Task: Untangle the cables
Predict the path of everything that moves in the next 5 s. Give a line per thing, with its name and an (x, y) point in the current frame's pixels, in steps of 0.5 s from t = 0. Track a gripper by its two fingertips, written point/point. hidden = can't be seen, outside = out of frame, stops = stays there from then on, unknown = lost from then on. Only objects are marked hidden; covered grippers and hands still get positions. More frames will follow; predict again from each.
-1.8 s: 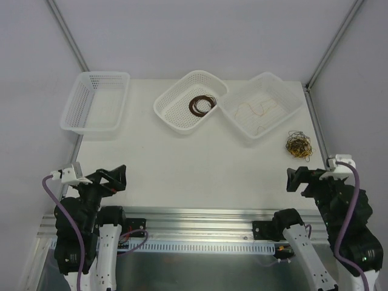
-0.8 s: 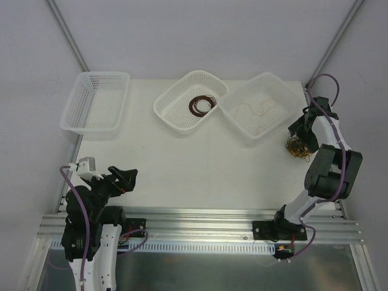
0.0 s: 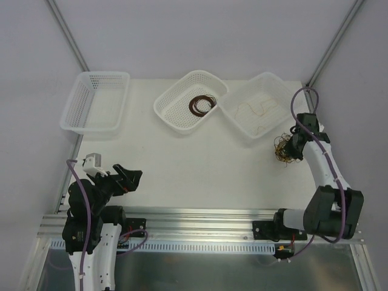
tangled bundle of black, brown and yellow cables: (287, 149) (232, 166) (207, 175) (204, 178) (205, 178) (204, 178) (205, 176) (219, 171) (244, 169) (241, 173) (220, 177)
thin orange cable: (287, 149) (232, 166) (208, 176) (205, 179) (206, 179) (206, 179) (206, 178) (220, 173) (245, 170) (243, 174) (222, 178)
thin orange cable: (287, 149) (232, 166) (208, 176) (205, 179) (206, 179) (206, 179) (206, 178) (220, 173) (245, 170) (243, 174) (222, 178)
robot's left gripper: (122, 174)/(140, 170) (126, 175)/(144, 172) (138, 174)/(152, 167) (160, 172)/(176, 170) (182, 172)/(195, 180) (186, 173)/(193, 177) (191, 171)/(191, 172) (155, 134)/(156, 134) (111, 128)/(112, 127) (128, 157)/(129, 156) (146, 168)/(163, 164)
robot's right gripper: (289, 155)/(289, 155) (239, 175)/(239, 175) (205, 178)/(215, 173) (213, 168)/(228, 165) (218, 175)/(232, 176) (213, 175)/(226, 175) (203, 177)/(212, 177) (230, 171)/(230, 171) (266, 166)/(266, 166) (250, 165)/(250, 165) (221, 168)/(229, 167)

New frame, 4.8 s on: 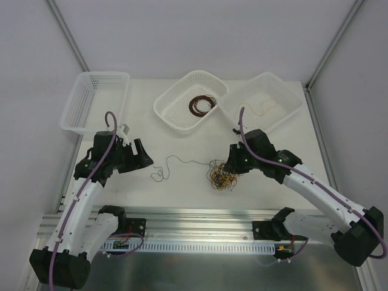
tangled bundle of black, brown and yellow cables: (222, 176) (218, 178) (218, 178) (218, 178) (219, 178) (226, 174) (240, 158) (237, 175) (225, 183) (213, 183) (228, 172)
thin orange cable: (223, 177) (220, 179) (220, 179) (220, 179) (221, 179) (228, 175) (242, 159) (239, 176) (228, 184) (216, 185) (230, 174)
thin orange cable: (223, 177) (220, 179) (220, 179) (220, 179) (221, 179) (228, 175) (242, 159) (239, 176) (228, 184) (216, 185) (230, 174)
robot's left gripper: (137, 165)/(152, 161) (169, 176)/(187, 176) (198, 168)/(215, 172) (199, 164)/(210, 167) (204, 169)/(205, 169) (163, 132)/(164, 132) (127, 128)/(128, 127) (122, 144)/(123, 144) (124, 157)/(125, 157) (126, 156)/(127, 155) (116, 147)/(117, 147)
robot's right gripper: (225, 168)/(227, 168) (229, 169)/(237, 168) (230, 178)/(237, 178) (224, 175)/(231, 175) (220, 177)/(226, 177) (241, 176)/(241, 176) (258, 158)/(258, 158) (255, 171)/(255, 171) (245, 172)/(256, 173) (217, 181)/(230, 177) (228, 178)/(228, 178)

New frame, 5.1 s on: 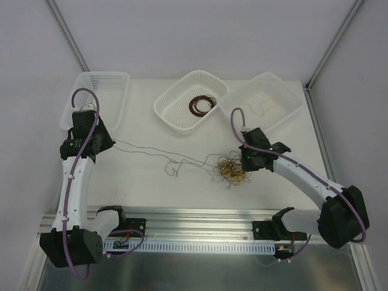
tangled bundle of black, brown and yellow cables: (232, 169) (247, 154) (220, 168) (219, 179) (219, 179) (219, 179) (219, 177) (217, 173) (194, 164) (167, 163) (159, 164)
thin orange cable: (234, 171) (250, 157) (225, 171) (224, 179) (224, 179) (224, 179) (225, 177) (225, 173) (223, 151) (257, 130) (267, 116)
thin orange cable: (234, 171) (250, 157) (225, 171) (223, 180) (223, 180) (223, 180) (223, 178) (222, 175) (200, 166) (173, 165) (165, 166)
robot's left gripper: (109, 142)/(110, 142) (106, 142)/(107, 141) (133, 154)/(143, 151) (161, 160)/(178, 160) (194, 167)/(210, 170) (207, 171)/(222, 175) (212, 173)/(226, 179) (213, 174)/(225, 178) (187, 167)/(200, 167) (155, 165)/(170, 162) (150, 167)/(167, 164)
robot's right gripper: (244, 168)/(244, 168) (265, 154)/(265, 154) (222, 169)/(229, 169) (226, 164)/(235, 161) (234, 176)/(239, 175) (233, 178)/(236, 177) (234, 171)/(234, 171) (233, 163)/(233, 163) (255, 136)/(255, 136) (289, 109)/(289, 109) (305, 99)/(305, 99)

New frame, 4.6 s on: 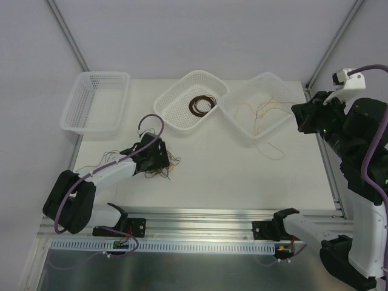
tangled bundle of black, brown and yellow cables: (159, 163) (159, 164) (158, 165) (158, 165) (158, 165) (159, 165) (176, 172) (190, 176) (190, 176) (190, 175) (192, 174)
thin orange cable: (269, 124) (266, 113) (267, 97) (260, 109) hidden (257, 112) stops
thin orange cable: (166, 165) (164, 167) (164, 167) (164, 167) (164, 167) (165, 166) (182, 171) (195, 176) (195, 176) (195, 175) (197, 173)
robot's left gripper: (153, 166)/(167, 163) (151, 165)/(169, 162) (155, 161)/(174, 159) (154, 163)/(173, 161) (152, 166)/(172, 165) (152, 168)/(168, 166) (180, 176)/(181, 176) (183, 173)/(197, 179) (177, 178)/(192, 178) (176, 179)/(191, 178) (179, 174)/(194, 173)
robot's right gripper: (296, 105)/(296, 105) (302, 95)/(302, 95) (283, 66)/(283, 66) (268, 86)/(270, 86) (251, 100)/(271, 105) (218, 153)/(236, 151) (210, 157)/(227, 154) (205, 161)/(219, 160) (195, 168)/(202, 168) (192, 167)/(194, 167) (194, 164)/(194, 164)

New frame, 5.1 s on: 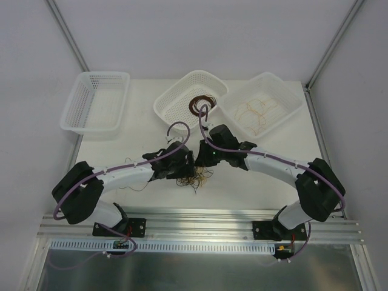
tangled bundle of black, brown and yellow cables: (193, 173) (192, 169) (182, 166) (165, 163) (159, 163) (157, 163) (157, 163) (157, 163) (157, 163) (158, 165) (166, 176)
thin orange cable: (197, 173) (198, 166) (209, 146) (273, 127) (277, 119) (267, 109) (264, 95) (258, 110) hidden (256, 116) (256, 116)
robot's left gripper: (180, 174)/(195, 173) (182, 172)/(192, 171) (171, 171)/(181, 168) (157, 167)/(167, 164) (147, 166)/(160, 161) (147, 166)/(166, 161) (144, 168)/(163, 165) (144, 169)/(163, 165) (143, 170)/(162, 165) (152, 171)/(164, 168) (177, 171)/(177, 171)
robot's right gripper: (195, 164)/(195, 164) (209, 159)/(209, 159) (253, 118)/(253, 118) (309, 100)/(309, 100) (309, 100)/(309, 100) (287, 68)/(287, 68) (288, 52)/(288, 52) (263, 90)/(278, 95) (240, 107)/(260, 110) (210, 159)/(228, 156) (197, 167)/(213, 165)

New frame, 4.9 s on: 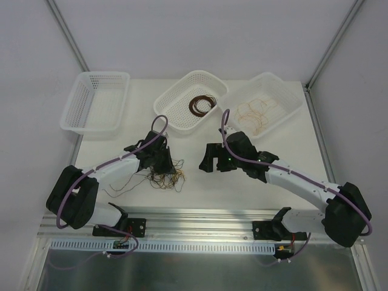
tangled bundle of black, brown and yellow cables: (165, 176) (171, 176) (171, 176) (172, 175) (184, 162) (195, 162) (187, 165) (188, 166) (190, 168) stops
robot's left gripper: (175, 172)/(176, 171) (180, 170)/(181, 169) (180, 170)/(181, 170) (178, 173)/(179, 172) (171, 171)/(171, 171) (163, 173)/(164, 173) (144, 164)/(144, 163) (137, 160)/(138, 159) (141, 161)/(156, 156) (168, 163)/(184, 163) (178, 168)/(193, 167)
robot's right gripper: (200, 167)/(216, 165) (192, 171)/(201, 171) (186, 175)/(191, 175) (191, 174)/(191, 174) (220, 152)/(220, 152) (246, 137)/(246, 137) (278, 125)/(278, 125) (256, 155)/(260, 155) (238, 161)/(252, 159) (228, 157)/(237, 155) (213, 157)/(219, 155)

